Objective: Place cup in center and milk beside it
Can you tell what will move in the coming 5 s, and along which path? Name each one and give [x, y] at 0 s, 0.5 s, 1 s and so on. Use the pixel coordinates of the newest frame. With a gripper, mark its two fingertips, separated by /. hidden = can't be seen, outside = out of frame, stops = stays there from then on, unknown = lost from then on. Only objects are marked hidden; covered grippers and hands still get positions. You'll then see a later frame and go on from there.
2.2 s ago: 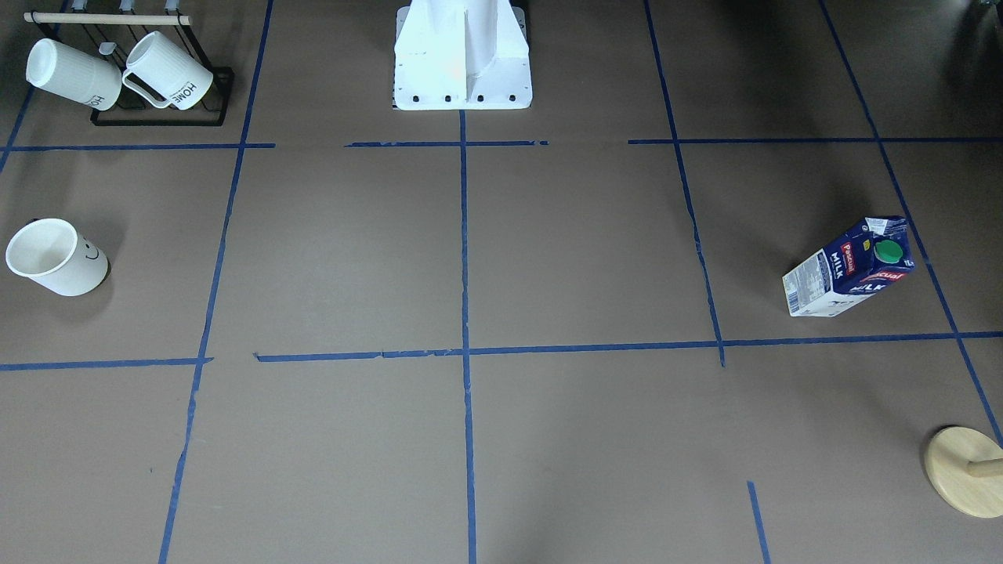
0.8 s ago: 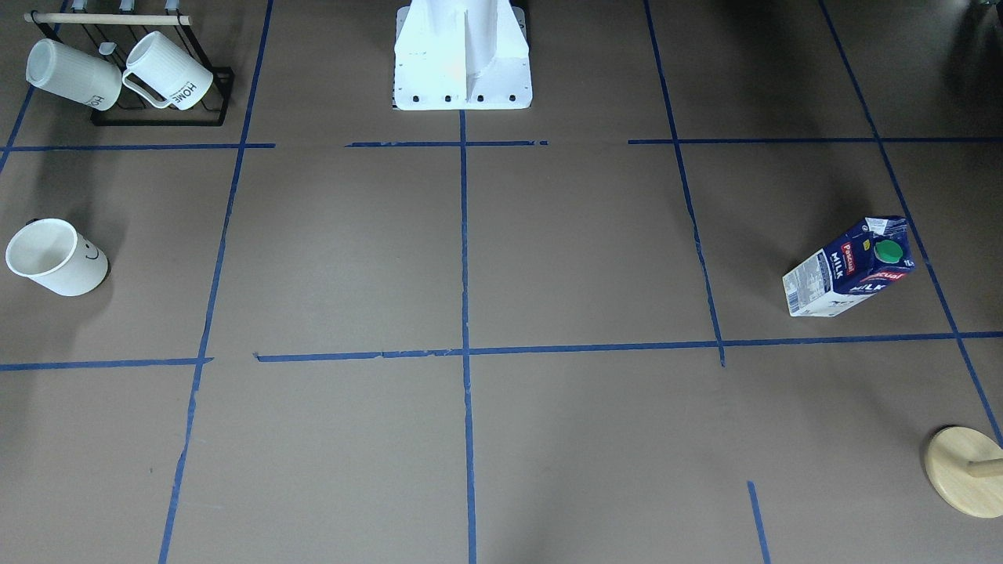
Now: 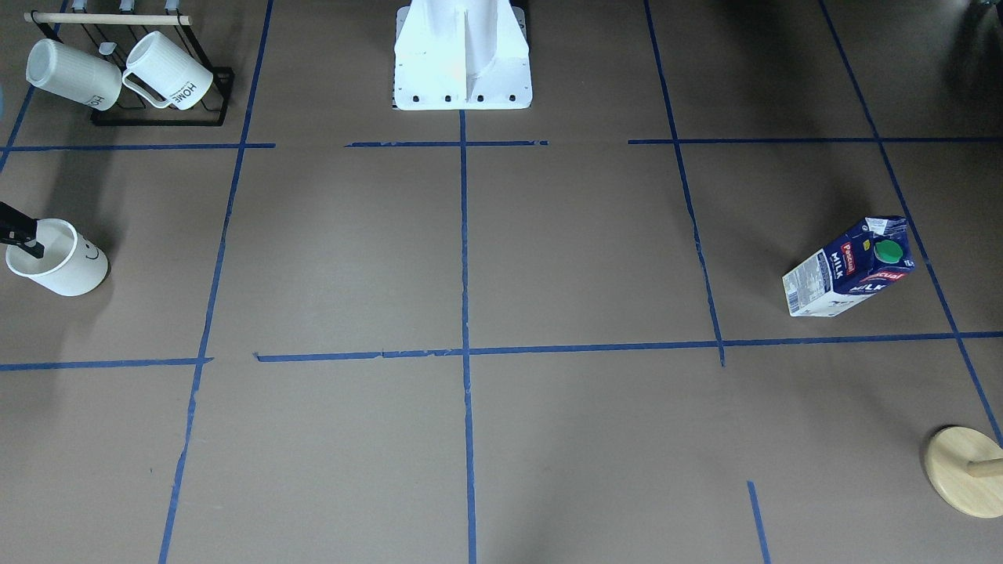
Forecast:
white cup with smiley face: [58, 257] [81, 264] [103, 270] [126, 277] [250, 291] [380, 305] [419, 306] [427, 303] stops
robot's left gripper: outside outside outside outside outside outside/[1001, 164] outside/[1001, 164] outside/[1000, 165] outside/[1001, 164] outside outside
robot's right gripper: [39, 254]/outside [39, 261]/[11, 267] [35, 263]/[30, 264] [94, 281]/[90, 282] [248, 297]/[245, 297] [371, 304]/[367, 303] [407, 296]/[403, 295] [424, 297]/[399, 288] [410, 282]/[350, 267] [218, 275]/[142, 271] outside

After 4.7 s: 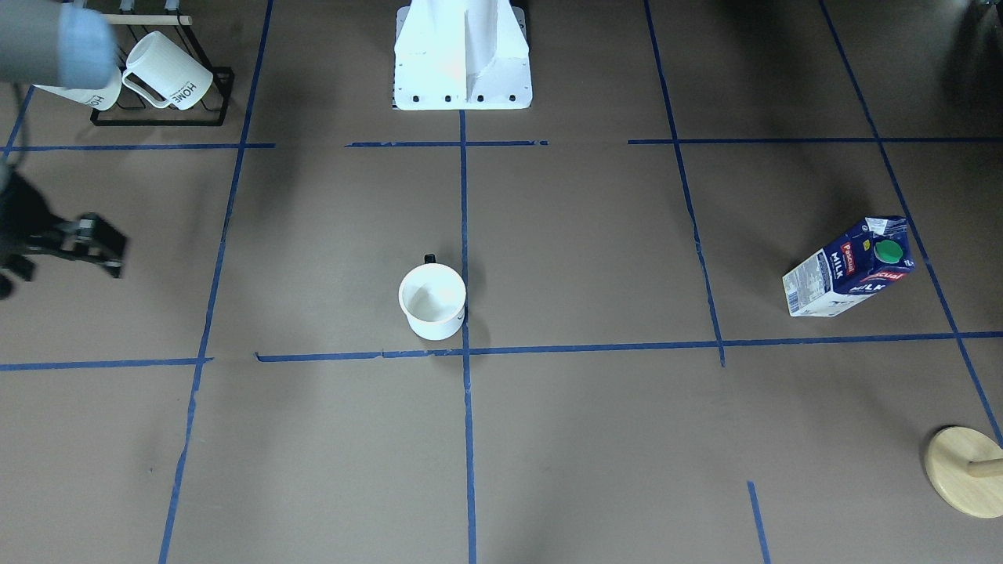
blue and white milk carton: [848, 268] [848, 268] [848, 268] [848, 268] [849, 268] [850, 268] [848, 267] [834, 265] [762, 265] [637, 269] [516, 273]
robot's left gripper: outside outside outside/[955, 198] [943, 226]/[880, 219] [919, 235]/[857, 233] [908, 256]/[849, 253] [893, 268]/[844, 264] [864, 261]/[835, 259] [763, 236]/[734, 237] [596, 251]/[566, 255] [533, 269]/[503, 272]
robot's right gripper: [118, 270]/[36, 273] outside outside stops

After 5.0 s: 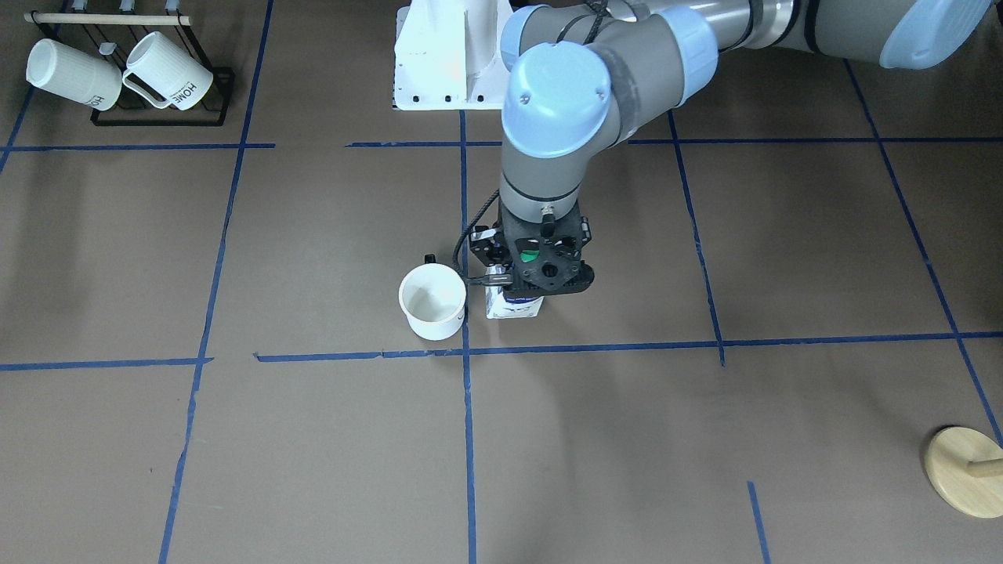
robot's left gripper: [533, 269]/[504, 271] [523, 272]/[492, 274] [532, 270]/[470, 272] [585, 257]/[513, 257] [820, 246]/[747, 231] outside/[940, 192] outside/[978, 166] outside/[992, 148] stops

